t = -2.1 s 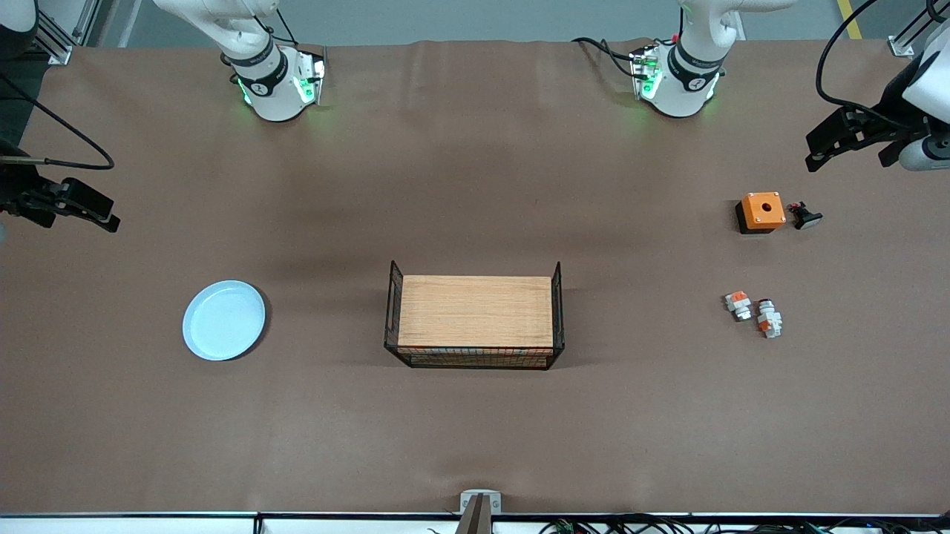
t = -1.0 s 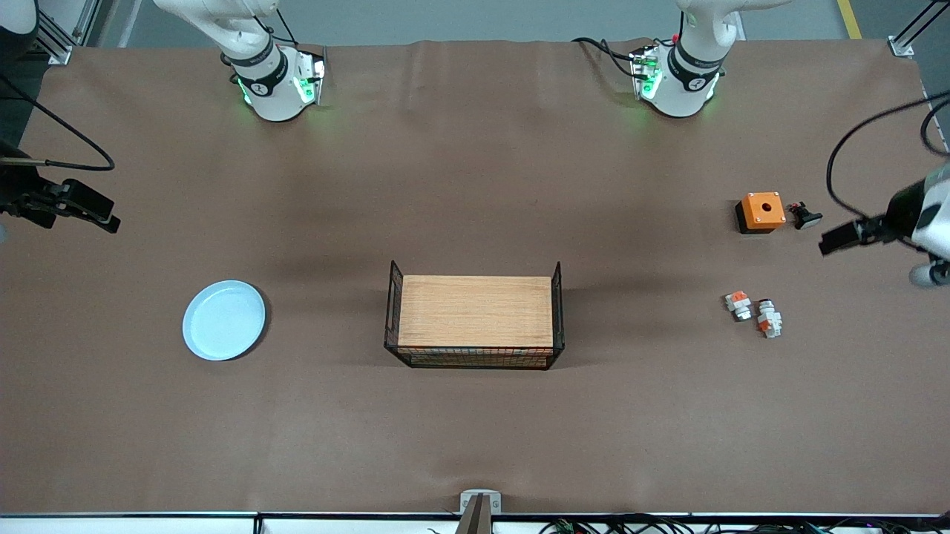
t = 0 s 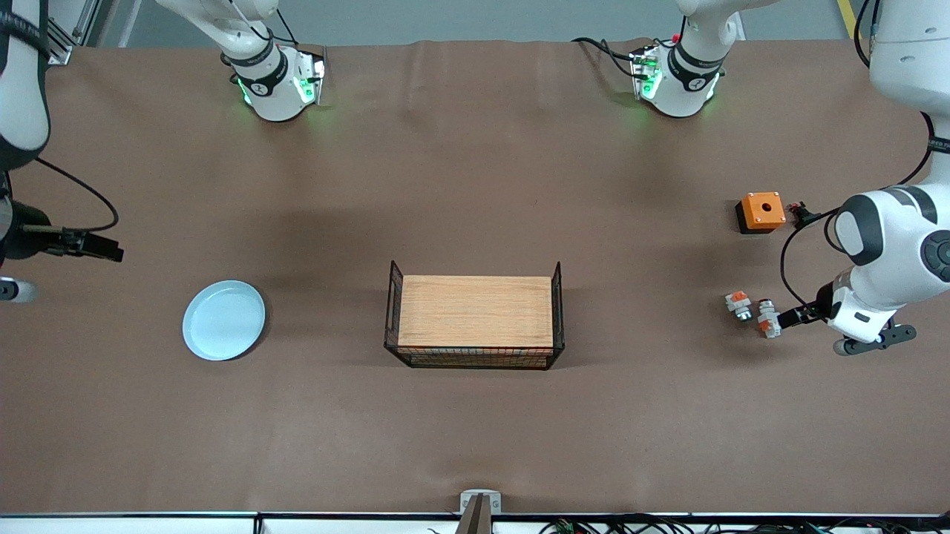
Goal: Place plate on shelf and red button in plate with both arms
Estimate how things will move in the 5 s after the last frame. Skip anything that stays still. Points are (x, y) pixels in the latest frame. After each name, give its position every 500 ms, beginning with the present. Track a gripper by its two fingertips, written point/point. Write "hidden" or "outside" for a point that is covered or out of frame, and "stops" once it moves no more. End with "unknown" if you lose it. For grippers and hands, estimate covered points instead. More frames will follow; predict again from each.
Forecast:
light blue plate: (224, 320) (224, 320) (224, 320) (224, 320) (224, 320) (224, 320) (225, 320) (224, 324) (239, 299) (265, 256) (302, 226)
red push button with grey body: (769, 317) (769, 317) (769, 317) (778, 315) (800, 311) (814, 303) (818, 291) (812, 286) (802, 286) (793, 286) (780, 285)
robot's left gripper: (784, 325)/(821, 314) (764, 324)/(799, 316) (757, 326)/(780, 320) (773, 328)/(787, 325) (799, 317)/(815, 314) (800, 313)/(816, 310) (812, 299)/(827, 294) (804, 296)/(817, 290) (791, 298)/(803, 290) (784, 300)/(796, 292) (778, 297)/(790, 288)
robot's right gripper: (65, 249)/(119, 255) (104, 295)/(149, 301) (138, 317)/(179, 322) (157, 326)/(194, 329) (168, 325)/(198, 327) (176, 325)/(193, 326) (181, 324)/(192, 325) (185, 324)/(187, 324) (170, 327)/(171, 327) (159, 274)/(160, 274) (276, 176)/(277, 177)

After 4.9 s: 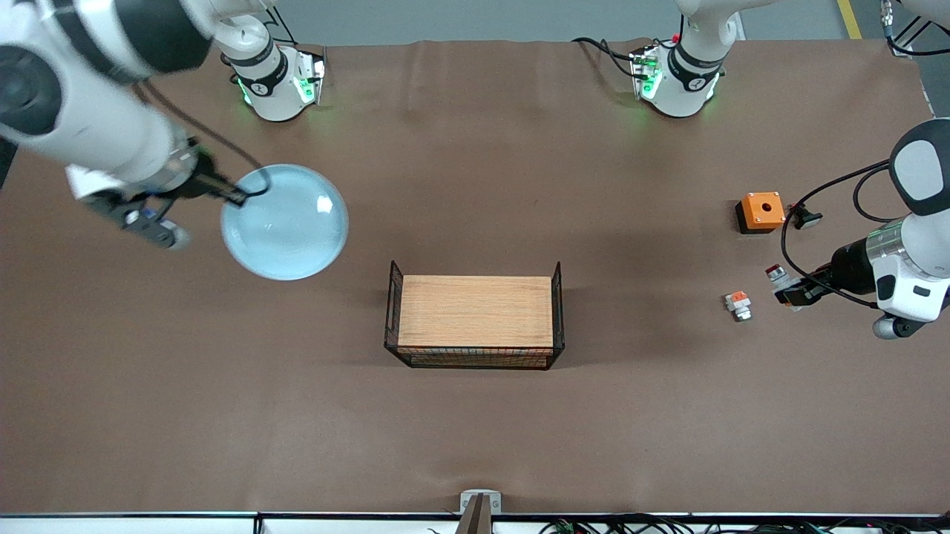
light blue plate: (285, 223) (364, 237) (443, 251) (470, 268) (475, 286) (478, 297) stops
red push button with grey body: (785, 286) (760, 280) (734, 273) (698, 266) (650, 256) (571, 256) (517, 275) (497, 280) (481, 285) stops
robot's left gripper: (781, 298)/(792, 290) (766, 292)/(778, 283) (730, 287)/(742, 278) (690, 278)/(703, 270) (644, 265)/(657, 257) (563, 268)/(575, 257) (512, 290)/(522, 278) (486, 301)/(497, 290) (475, 297)/(488, 285) (482, 306)/(515, 279) (579, 289)/(623, 261)
robot's right gripper: (235, 194)/(237, 195) (383, 164)/(384, 166) (439, 202)/(439, 203) (463, 216)/(464, 218) (465, 239)/(465, 240) (468, 252)/(468, 253) (461, 245)/(466, 271) (442, 210)/(455, 255) (352, 156)/(385, 196) (251, 141)/(294, 172) (168, 156)/(214, 177)

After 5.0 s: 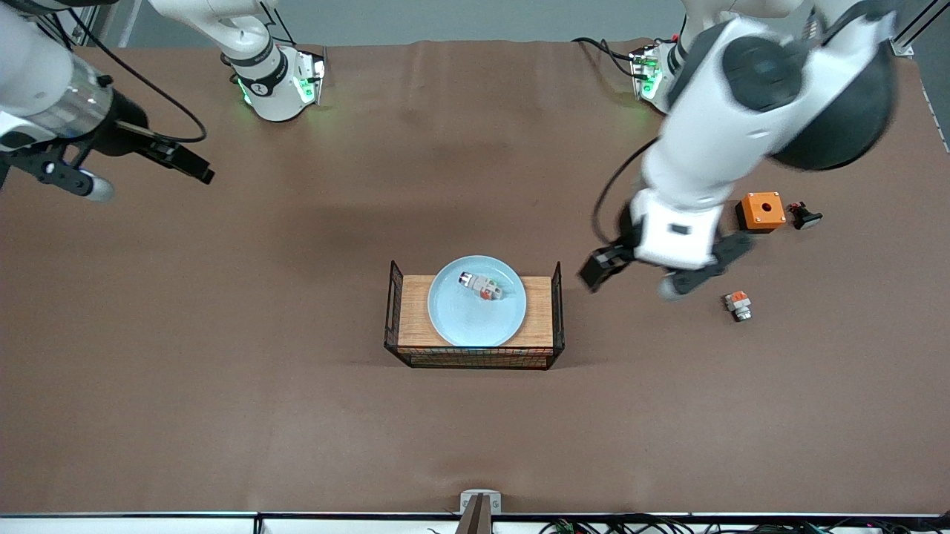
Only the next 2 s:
robot's left gripper: (594, 286)/(639, 258) (760, 235)/(817, 214) (819, 173)/(885, 156) (817, 162)/(883, 149) (809, 176)/(873, 167)
robot's right gripper: (162, 158)/(208, 177) (92, 166)/(142, 176) (54, 159)/(112, 166) (53, 164)/(115, 165) (38, 172)/(101, 172)

